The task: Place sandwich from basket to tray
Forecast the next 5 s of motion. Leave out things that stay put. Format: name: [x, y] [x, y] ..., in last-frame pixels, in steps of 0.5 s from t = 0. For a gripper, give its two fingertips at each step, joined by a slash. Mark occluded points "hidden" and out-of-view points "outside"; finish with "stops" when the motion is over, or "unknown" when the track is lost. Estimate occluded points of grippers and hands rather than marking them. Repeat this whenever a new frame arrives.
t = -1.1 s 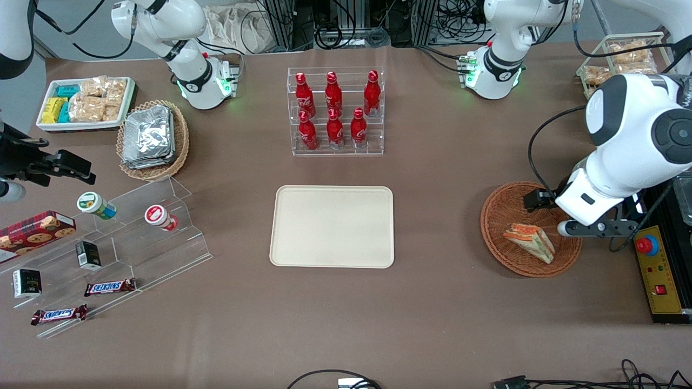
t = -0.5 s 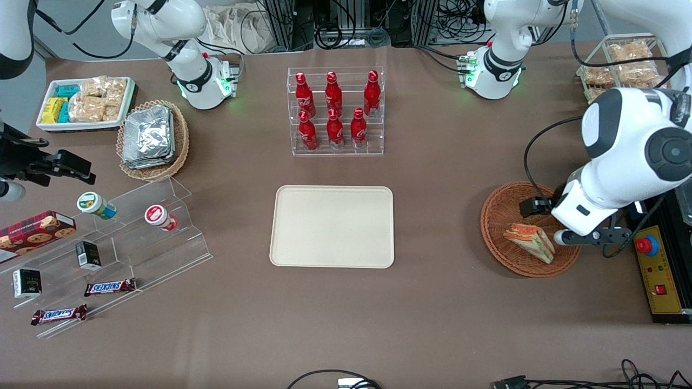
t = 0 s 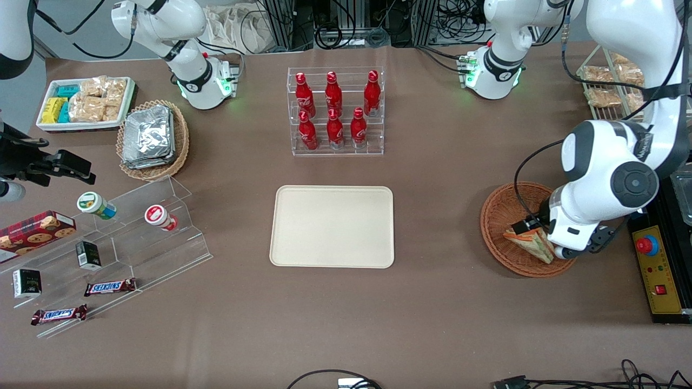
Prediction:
triangular wrapped sandwich: [531, 241] [531, 241] [531, 241] [531, 241] [532, 237] [535, 228] hidden hidden hidden [374, 234] [374, 234]
gripper: [518, 227]/[548, 213] [525, 238]/[548, 219] [523, 244]/[545, 226] [526, 248]/[546, 229] [531, 244]/[544, 236] [540, 232]/[547, 229] [503, 227]/[509, 227] [426, 220]/[431, 221] [377, 223]/[382, 224] [373, 228]/[378, 229] [363, 226]/[386, 230]

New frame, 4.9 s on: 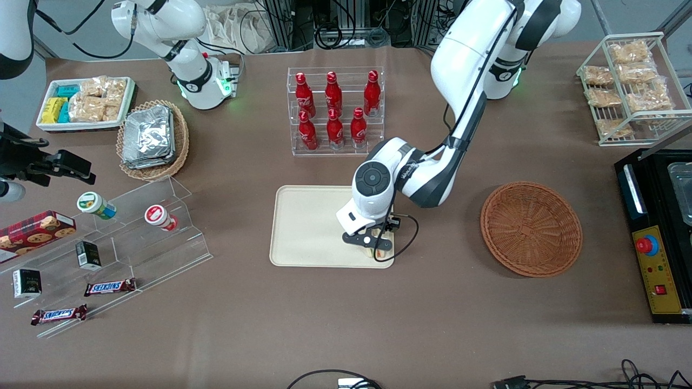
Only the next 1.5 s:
gripper: [365, 227]/[383, 231] [376, 213]/[408, 217] [432, 173]/[466, 180] [522, 158]/[563, 160]

